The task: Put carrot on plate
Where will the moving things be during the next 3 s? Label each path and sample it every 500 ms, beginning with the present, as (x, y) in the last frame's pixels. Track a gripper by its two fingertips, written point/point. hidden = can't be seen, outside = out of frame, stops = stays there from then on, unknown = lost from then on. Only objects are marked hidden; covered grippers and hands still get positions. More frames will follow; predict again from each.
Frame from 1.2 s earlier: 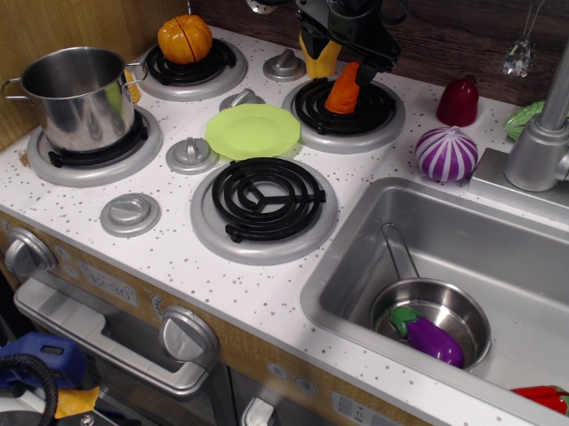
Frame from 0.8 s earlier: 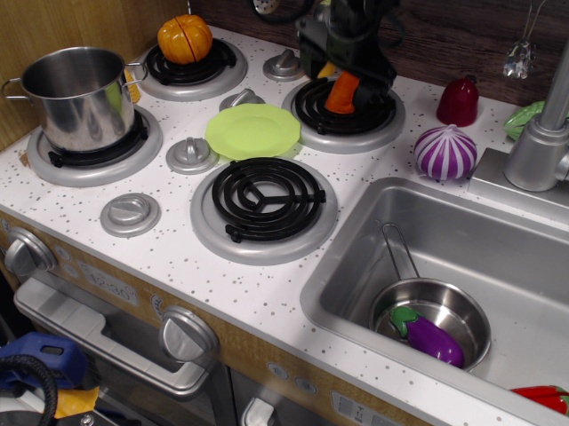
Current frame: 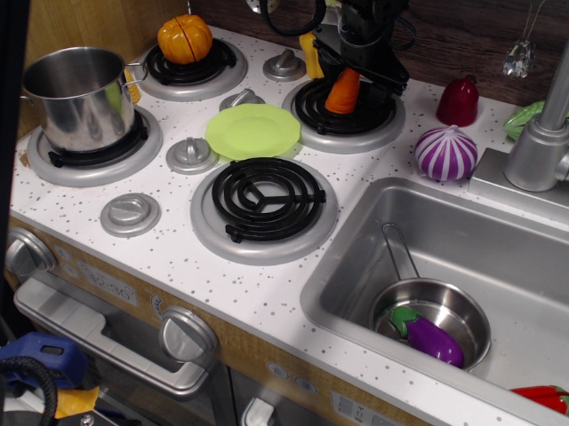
orange toy carrot: (344, 90) (343, 90) (319, 69) (279, 74) (267, 91) (265, 105) (263, 114)
black robot gripper: (329, 83)/(374, 108) (333, 84)/(358, 100) (308, 61)/(332, 79) (266, 64)/(289, 82) (253, 80)/(276, 97) (249, 95)/(272, 110) (247, 103)/(270, 117)

